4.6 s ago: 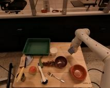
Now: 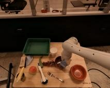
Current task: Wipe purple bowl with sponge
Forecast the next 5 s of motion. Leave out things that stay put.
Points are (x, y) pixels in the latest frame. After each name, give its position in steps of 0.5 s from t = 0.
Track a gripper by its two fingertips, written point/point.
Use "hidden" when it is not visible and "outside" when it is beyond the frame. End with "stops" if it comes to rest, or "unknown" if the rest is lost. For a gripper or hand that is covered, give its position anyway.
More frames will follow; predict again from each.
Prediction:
blue sponge: (63, 64) (63, 64) (63, 63) (62, 61) (59, 61) (57, 62) (61, 65) (63, 61) (58, 60) (58, 63) (61, 63)
robot's right gripper: (64, 62)/(64, 62) (64, 63)/(63, 62) (64, 62)/(64, 61) (64, 59)/(63, 59) (59, 59)/(58, 59) (57, 61)/(56, 61) (61, 64)/(60, 63) (63, 60)/(62, 59) (58, 59)/(58, 58) (57, 62)/(56, 62) (62, 63)/(61, 63)

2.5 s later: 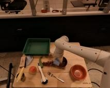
blue sponge: (57, 62) (61, 65) (63, 61) (58, 60) (58, 63) (61, 63) (62, 61) (58, 61) (58, 63) (61, 63) (62, 60)
robot's right gripper: (57, 61)/(56, 61) (61, 64)/(60, 63) (63, 60)/(62, 59) (58, 59)/(58, 58) (57, 62)/(56, 62) (62, 63)/(61, 63) (63, 59)/(62, 58) (58, 59)/(57, 59) (57, 62)/(57, 62) (63, 63)/(63, 62) (62, 58)/(61, 57)

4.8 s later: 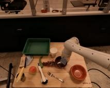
blue sponge: (63, 61) (59, 59) (58, 64) (60, 62) (63, 60) (57, 60) (59, 64) (62, 63) (61, 60) (58, 61) (58, 63)
robot's right gripper: (64, 60)/(63, 59) (59, 58)/(59, 58) (58, 63)/(57, 62) (64, 63)/(64, 63) (63, 59)/(62, 58) (57, 59)/(57, 58) (58, 63)/(57, 63) (63, 63)/(63, 63) (62, 58)/(61, 58) (56, 60)/(55, 59) (58, 63)/(58, 62)

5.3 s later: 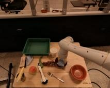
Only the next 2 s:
blue sponge: (61, 63) (61, 61) stops
robot's right gripper: (61, 62)/(60, 62) (60, 60)/(60, 59) stops

